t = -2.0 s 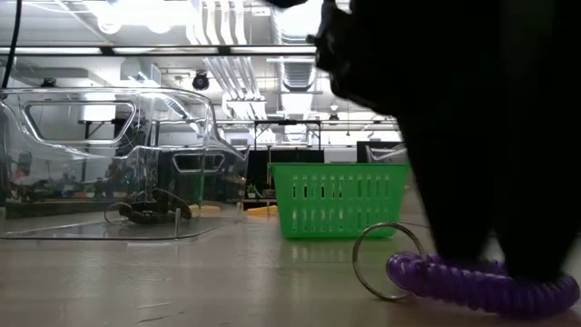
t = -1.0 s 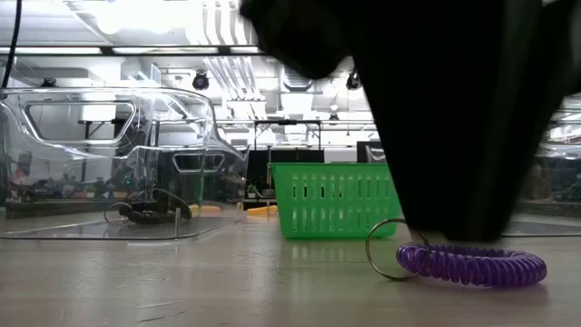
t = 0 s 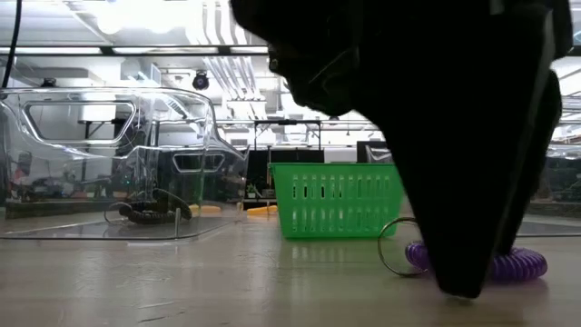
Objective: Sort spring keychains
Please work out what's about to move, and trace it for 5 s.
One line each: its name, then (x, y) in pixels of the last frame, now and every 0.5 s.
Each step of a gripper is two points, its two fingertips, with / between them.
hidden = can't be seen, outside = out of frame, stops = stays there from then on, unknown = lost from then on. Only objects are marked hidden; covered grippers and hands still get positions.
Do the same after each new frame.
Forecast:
purple spring keychain: (471, 261) (455, 268) (435, 177) (413, 62) (443, 107) (482, 182) (497, 213) stops
robot's right gripper: (462, 299)/(487, 278) (472, 313)/(475, 311) (334, 95)/(335, 95) (407, 21)/(407, 21) (457, 99)/(457, 99) (477, 182)/(478, 182) (423, 146)/(441, 152) (365, 51)/(384, 75) (354, 2)/(372, 34) outside/(362, 18) outside/(364, 15)

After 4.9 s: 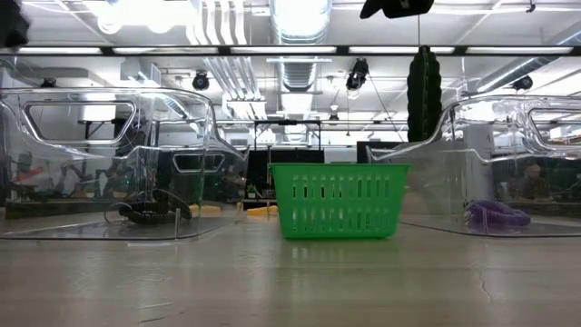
purple spring keychain: hidden hidden hidden hidden hidden hidden hidden hidden hidden (423, 78) (450, 135)
robot's right gripper: outside/(364, 14) outside outside outside outside outside outside outside outside (428, 96)/(429, 96) (485, 173)/(487, 173)

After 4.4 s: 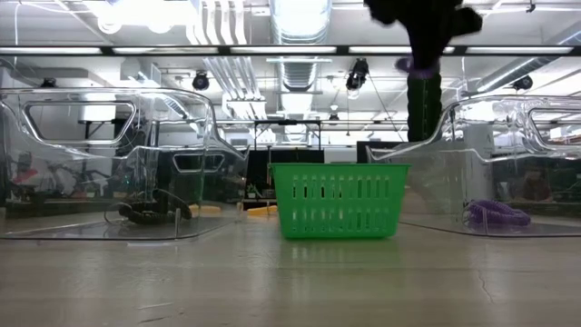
purple spring keychain: (418, 66) (445, 123) (472, 181) (483, 203) stops
yellow spring keychain: (203, 210) (203, 210) (203, 210) (203, 210) (203, 210) (203, 210) (203, 210) (205, 210) hidden (256, 5) hidden
robot's left gripper: outside outside outside (229, 17)/(239, 7) (216, 105)/(226, 101) (207, 167)/(217, 167) (204, 195)/(213, 196) (203, 206)/(208, 206) (222, 166)/(222, 166) (256, 16)/(256, 16) outside
robot's right gripper: (423, 75)/(423, 75) (480, 164)/(480, 163) (459, 162)/(473, 163) (379, 59)/(393, 72) (365, 21)/(380, 36) outside/(369, 15) outside/(365, 12) outside/(362, 10) outside/(360, 10) outside outside

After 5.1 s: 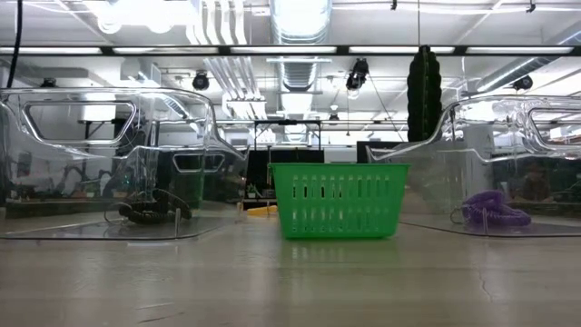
yellow spring keychain: hidden hidden hidden hidden hidden hidden hidden (328, 31) (325, 75) (322, 149) (318, 223)
robot's right gripper: outside outside outside outside outside outside outside outside (335, 135)/(335, 135) (327, 148)/(330, 156) (326, 29)/(332, 60)

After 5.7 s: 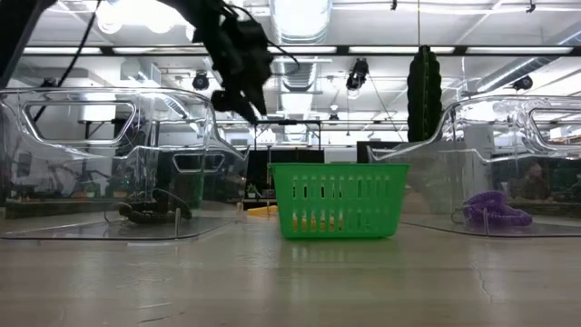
yellow spring keychain: (263, 211) (264, 211) (266, 211) (267, 211) (276, 131) (285, 52) (289, 15) hidden hidden hidden (329, 12)
robot's left gripper: (254, 117)/(263, 108) (260, 169)/(268, 166) (256, 205)/(265, 204) (258, 207)/(260, 207) (272, 155)/(272, 155) (280, 53)/(280, 53) (285, 6)/(285, 6) outside outside outside outside
robot's right gripper: outside outside outside outside outside outside outside outside outside outside outside/(326, 2)

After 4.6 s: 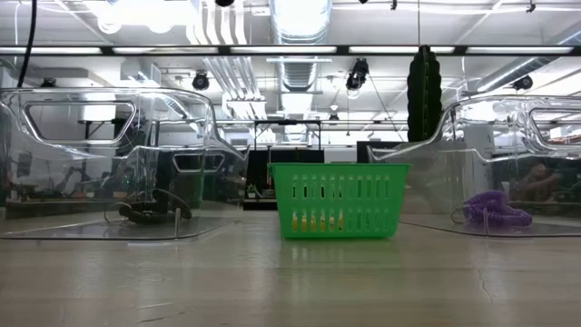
yellow spring keychain: hidden (329, 12) (333, 132) (343, 206) (345, 221) stops
robot's left gripper: outside outside outside outside (274, 16)/(279, 7) (286, 69)/(292, 62) outside outside outside outside outside
robot's right gripper: outside (328, 8)/(332, 16) (339, 123)/(344, 130) (325, 125)/(343, 149) outside/(352, 7) outside (321, 72)/(340, 82) (328, 153)/(345, 154) (334, 183)/(353, 184) (341, 196)/(360, 197) (350, 209)/(366, 208)

